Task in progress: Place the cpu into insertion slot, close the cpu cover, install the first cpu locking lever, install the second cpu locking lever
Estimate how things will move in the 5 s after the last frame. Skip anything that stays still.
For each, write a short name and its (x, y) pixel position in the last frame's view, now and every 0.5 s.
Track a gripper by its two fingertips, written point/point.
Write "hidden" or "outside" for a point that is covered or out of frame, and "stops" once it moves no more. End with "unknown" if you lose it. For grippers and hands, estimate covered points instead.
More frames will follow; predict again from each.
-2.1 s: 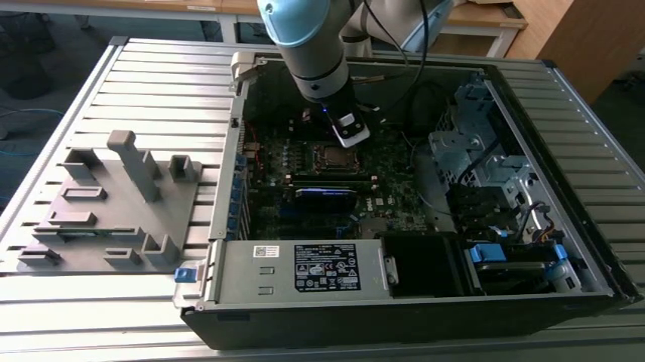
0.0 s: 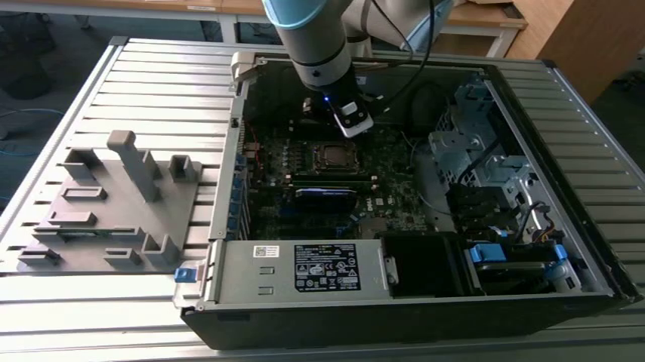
gripper: (350, 132)/(350, 132) (349, 132)/(349, 132) (347, 137)/(346, 137) (344, 141)/(344, 141) (343, 142)/(343, 142) (344, 140)/(344, 140) (344, 136)/(344, 136) (344, 136)/(344, 136) (342, 138)/(342, 138) (339, 142)/(339, 142) (337, 144)/(337, 144)

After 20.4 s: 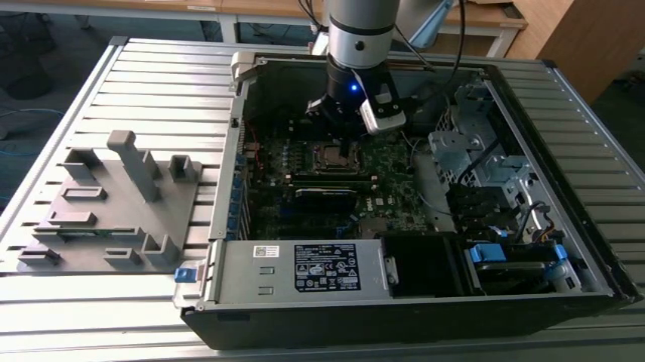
metal cpu locking lever: (351, 158) (349, 159) (348, 160) (347, 160) (347, 161) (346, 161) (344, 162) (342, 163) stops
gripper: (347, 154)/(347, 154) (346, 157)/(346, 157) (344, 158)/(344, 158) (344, 159)/(344, 159) (342, 160)/(342, 160) (340, 160)/(340, 160) (336, 161)/(336, 161) (333, 162)/(333, 162) (333, 164)/(333, 164) stops

